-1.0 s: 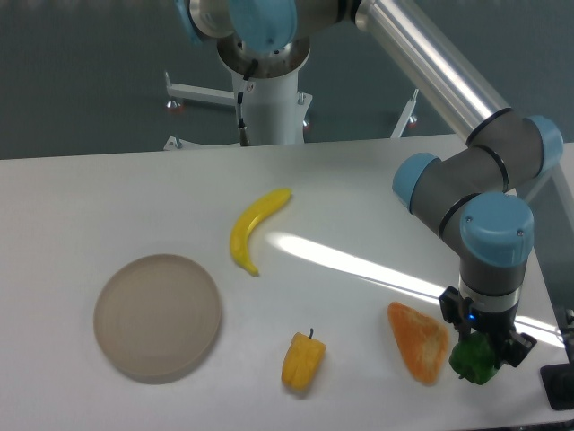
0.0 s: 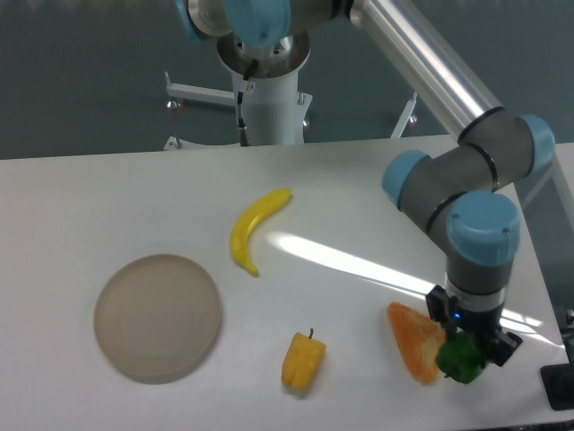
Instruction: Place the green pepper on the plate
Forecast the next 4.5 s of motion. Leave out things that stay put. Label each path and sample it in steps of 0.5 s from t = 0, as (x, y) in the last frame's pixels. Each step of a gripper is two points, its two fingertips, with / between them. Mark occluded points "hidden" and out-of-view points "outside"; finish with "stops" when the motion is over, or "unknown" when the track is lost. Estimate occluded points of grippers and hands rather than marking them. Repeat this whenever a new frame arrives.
green pepper: (463, 356) (378, 329) (254, 295) (225, 301) (195, 306) (166, 312) stops
gripper: (482, 358)/(463, 345) (386, 326)/(368, 314) (261, 292)/(243, 283) (190, 286)/(172, 278) (171, 304)/(154, 296) (171, 312)/(154, 305) (175, 311)/(153, 302) (185, 312)/(141, 294) (185, 304)/(141, 284) (220, 287)/(177, 264)

